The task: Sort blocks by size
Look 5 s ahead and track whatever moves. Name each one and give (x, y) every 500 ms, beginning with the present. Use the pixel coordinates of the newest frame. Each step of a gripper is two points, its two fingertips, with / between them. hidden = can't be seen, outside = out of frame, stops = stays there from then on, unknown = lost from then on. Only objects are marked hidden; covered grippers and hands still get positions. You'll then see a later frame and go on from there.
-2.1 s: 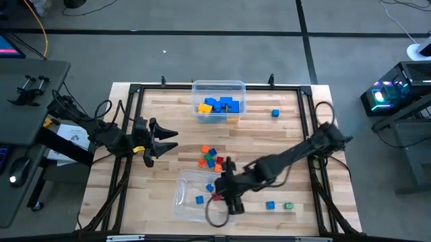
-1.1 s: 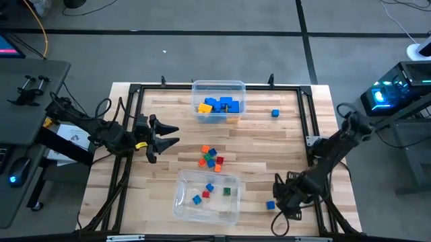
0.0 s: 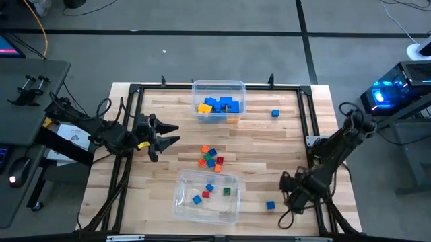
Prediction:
small green block: hidden hidden hidden hidden hidden (220, 192) (213, 200) stops
small orange block: (205, 149) (205, 149) (205, 149) (205, 149) (205, 149) (205, 149) (205, 149) hidden hidden (201, 148) (193, 148)
small green block: (207, 157) (207, 157) (207, 157) (207, 157) (207, 157) (207, 157) (207, 157) (207, 157) (206, 156) (203, 155) (197, 155)
robot's left gripper: (179, 128)/(180, 137) (179, 128)/(181, 137) (179, 128)/(181, 137) (180, 130)/(181, 139) (181, 128)/(182, 137) (182, 131)/(182, 140) (198, 138)/(197, 148) (208, 147)/(205, 155) (207, 147)/(205, 156) (200, 146)/(200, 154) (190, 146)/(188, 154)
robot's right gripper: (294, 199)/(297, 186) (303, 202)/(300, 189) (304, 202)/(300, 189) (300, 192)/(299, 186) (241, 188)/(242, 181) (217, 189)/(219, 171) (223, 169)/(229, 150) (227, 174)/(235, 156) (228, 177)/(236, 159) stops

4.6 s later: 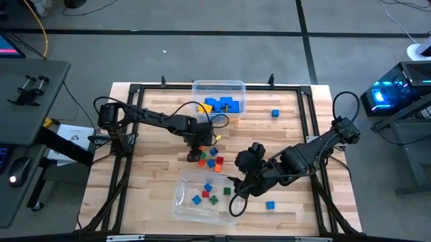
small orange block: (201, 148) (191, 148) (181, 148) (180, 150) (180, 151) (179, 150) (183, 186) (188, 186) (193, 186) stops
small green block: (203, 155) (195, 155) (188, 155) (188, 155) (188, 155) (188, 155) (188, 155) (188, 155) (188, 155) (188, 155) hidden
robot's left gripper: (198, 147)/(197, 155) (190, 144)/(189, 152) (177, 144)/(176, 152) (180, 146)/(179, 155) (181, 149)/(180, 154) (181, 140)/(181, 144) (185, 183)/(183, 188) (189, 168)/(184, 183) (188, 143)/(185, 156) (191, 150)/(187, 162) (191, 151)/(187, 161)
robot's right gripper: (229, 177)/(237, 159) (229, 177)/(236, 159) (228, 176)/(237, 158) (228, 174)/(236, 157) (228, 174)/(236, 156) (234, 165)/(243, 148) (238, 152)/(245, 135) (238, 151)/(245, 133) (238, 157)/(248, 141) (237, 161)/(248, 146) (236, 161)/(247, 146)

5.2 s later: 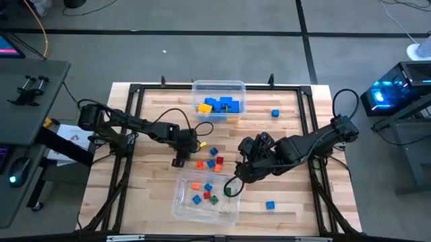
small blue block: (197, 200) hidden hidden hidden hidden (191, 193) stops
small green block: hidden hidden (197, 200) (204, 202) (213, 206) (220, 208) stops
small blue block: (270, 205) (270, 205) (270, 205) hidden hidden hidden hidden (245, 178) (223, 190) (214, 190) (214, 190)
robot's left gripper: (189, 153)/(188, 158) (195, 127)/(195, 131) (195, 193)/(191, 201) (192, 161)/(189, 172) (191, 132)/(190, 144) (189, 132)/(189, 144) (189, 130)/(190, 142) (177, 108)/(179, 120) (183, 115)/(184, 126) (199, 123)/(202, 132) (208, 143)/(213, 150)
robot's right gripper: (236, 161)/(247, 147) (236, 159)/(246, 143) (239, 160)/(246, 142) (267, 190)/(278, 175) (268, 202)/(284, 200) (264, 206)/(279, 203) (264, 206)/(274, 204) (255, 181)/(260, 177) (221, 192)/(225, 182) (229, 169)/(237, 155) (233, 161)/(243, 149)

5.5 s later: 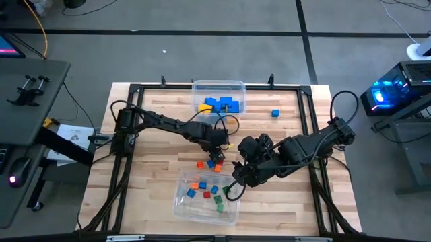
small blue block: hidden hidden (207, 147) (196, 180) (192, 201) (195, 204) stops
small blue block: (275, 113) (275, 113) (275, 113) (275, 113) hidden hidden hidden (274, 115) (255, 142) (234, 172) hidden
robot's left gripper: (212, 146)/(217, 154) (214, 149)/(216, 154) (213, 140)/(214, 143) (188, 198)/(186, 202) (191, 188)/(188, 200) (179, 137)/(177, 151) (177, 129)/(179, 140) (183, 130)/(185, 142) (180, 114)/(182, 126) (186, 117)/(188, 130) (189, 126)/(190, 139)
robot's right gripper: (233, 162)/(243, 149) (233, 162)/(243, 149) (234, 162)/(243, 148) (245, 156)/(253, 142) (244, 134)/(256, 124) (278, 117)/(291, 117) (272, 113)/(283, 111) (270, 115)/(278, 114) (264, 116)/(268, 115) (229, 178)/(230, 174) (220, 191)/(225, 176)

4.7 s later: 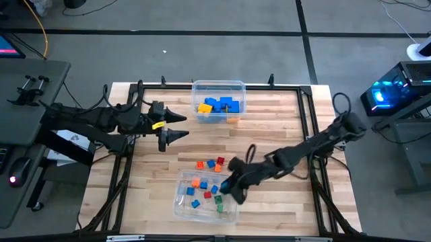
small red block: (207, 195) (207, 195) (208, 196) (211, 206) stops
small blue block: (191, 191) (191, 191) (191, 193) (196, 219) stops
small blue block: (203, 185) (203, 185) (203, 186) (203, 198) stops
small green block: (218, 200) (218, 200) (218, 200) (223, 207) stops
small orange block: (195, 182) (195, 182) (196, 184) (195, 203) (195, 203) (195, 203) (195, 203) (195, 203) (195, 201) stops
small green block: (220, 208) (220, 208) (221, 209) (228, 214) stops
small blue block: (195, 204) (195, 204) (196, 205) (203, 221) (203, 221) (203, 221) (203, 221) (203, 221) (205, 223) (209, 225) (209, 225)
small blue block: (225, 186) hidden (228, 191) stops
small red-orange block: (200, 165) (200, 165) (200, 165) hidden (200, 165) hidden hidden (194, 193) (200, 210) stops
clear plastic bin: (207, 197) (207, 197) (207, 198) (213, 210) stops
robot's left gripper: (187, 118)/(189, 131) (193, 137)/(194, 149) (204, 155)/(204, 167) (203, 156)/(204, 168) (202, 158)/(203, 170) (200, 159)/(201, 166) (198, 152)/(198, 155) (197, 198)/(197, 203) (199, 204)/(197, 216) (176, 185)/(173, 199) (163, 202)/(161, 216)
robot's right gripper: (220, 189)/(222, 185) (221, 181)/(228, 165) (225, 168)/(234, 153) (226, 168)/(234, 152) (227, 168)/(235, 152) (227, 168)/(235, 152) (239, 159)/(247, 143) (228, 140)/(235, 126) (228, 151)/(238, 141) (218, 151)/(231, 145) (238, 157)/(250, 148)

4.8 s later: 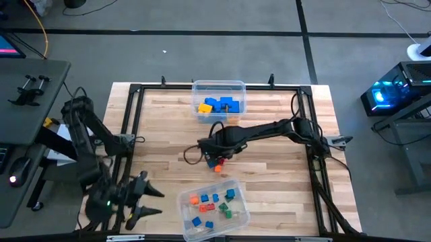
small dark green block: (229, 197) (229, 197) (229, 197) (230, 199) (232, 201) (232, 202) stops
robot's left gripper: (164, 197)/(162, 211) (161, 200)/(159, 215) (164, 192)/(163, 206) (164, 191)/(164, 205) (164, 191)/(164, 205) (164, 191)/(164, 204) (168, 187)/(168, 200) (169, 186)/(170, 199) (169, 185)/(170, 197) (173, 181)/(175, 194) (177, 179)/(179, 191)
robot's right gripper: (218, 159)/(231, 153) (251, 169)/(265, 168) (218, 154)/(231, 154) (220, 159)/(233, 159) (226, 167)/(236, 159) (228, 173)/(231, 160) (225, 169)/(228, 158) (226, 170)/(228, 160) (228, 162)/(229, 157) (230, 199)/(231, 193) (226, 212)/(227, 196)

